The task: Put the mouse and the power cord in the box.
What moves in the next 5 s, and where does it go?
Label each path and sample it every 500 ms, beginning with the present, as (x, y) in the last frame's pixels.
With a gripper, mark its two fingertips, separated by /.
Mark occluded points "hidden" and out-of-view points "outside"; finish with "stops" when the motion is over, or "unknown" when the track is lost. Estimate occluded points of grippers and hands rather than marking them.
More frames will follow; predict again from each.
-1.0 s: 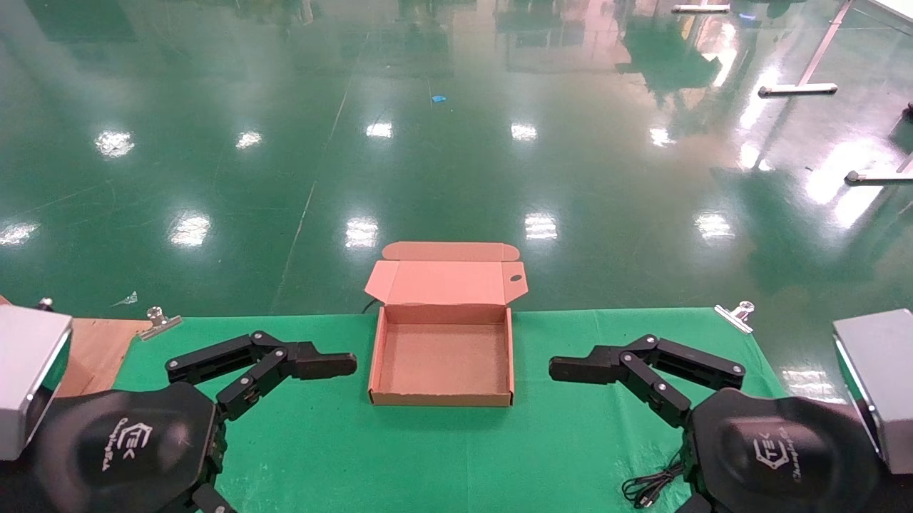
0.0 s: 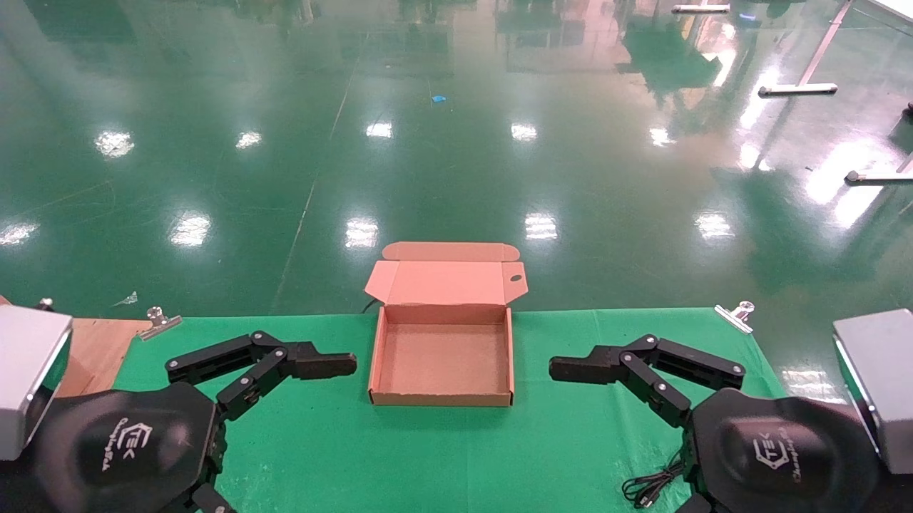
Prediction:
black wired mouse: (685, 475) (685, 475) (685, 475) (685, 475) (685, 475) (684, 475) (683, 475) (682, 476) (685, 438) (664, 393) (547, 322)
black bundled power cord: hidden hidden hidden hidden hidden hidden hidden hidden hidden (256, 446) (310, 295)
robot's left gripper: (339, 507)/(341, 380) outside/(338, 409) outside/(285, 450) outside/(258, 481) outside/(253, 484) outside/(248, 482) outside/(251, 501) outside outside (272, 449)/(274, 444) (322, 294)/(323, 289)
robot's right gripper: outside/(559, 406) outside/(549, 460) outside/(618, 455) (677, 509)/(648, 452) outside/(639, 457) outside/(637, 460) outside/(637, 469) (653, 509)/(644, 488) (646, 480)/(643, 473) (613, 379)/(611, 374) (522, 290)/(520, 284)

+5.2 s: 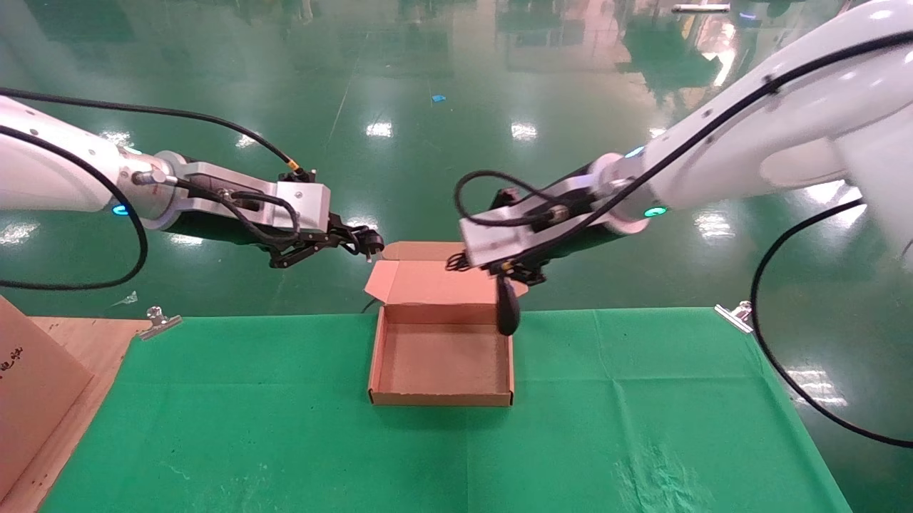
black wired mouse: (501, 294) (474, 274) (492, 292) (505, 305) (495, 311) (477, 321) (478, 330) (479, 339) stops
black bundled power cord: (331, 235) (354, 292) (401, 303) (433, 319) (437, 337) (434, 340) stops
robot's left gripper: (334, 261)/(335, 256) (362, 290)/(364, 285) (417, 300)/(418, 295) (439, 309)/(439, 303) (423, 314)/(424, 298) (352, 320)/(350, 283) (335, 325)/(330, 276) (336, 325)/(331, 274) (346, 328)/(339, 276) (376, 329)/(359, 275) (386, 335)/(364, 274)
robot's right gripper: (491, 280)/(489, 274) (468, 258)/(467, 253) (486, 265)/(484, 259) (498, 287)/(496, 281) (478, 297)/(476, 291) (437, 300)/(435, 294) (431, 313)/(430, 307) (434, 317)/(430, 302) (435, 338)/(428, 302) (423, 392)/(427, 334) (429, 418)/(445, 348)

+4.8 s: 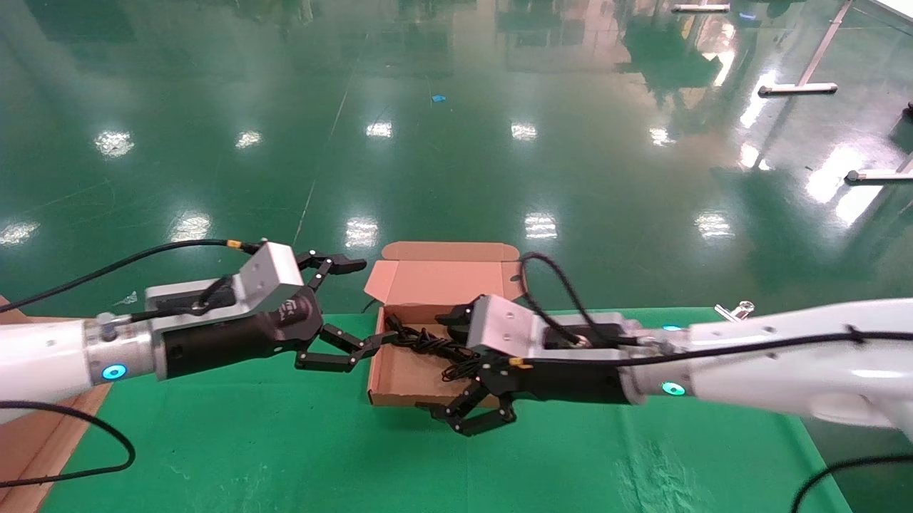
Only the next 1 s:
robot's left gripper: (385, 331)/(364, 273) (381, 352)/(360, 282) (357, 437)/(348, 335)
robot's right gripper: (423, 410)/(435, 344) (451, 431)/(469, 353) (517, 487)/(527, 379)

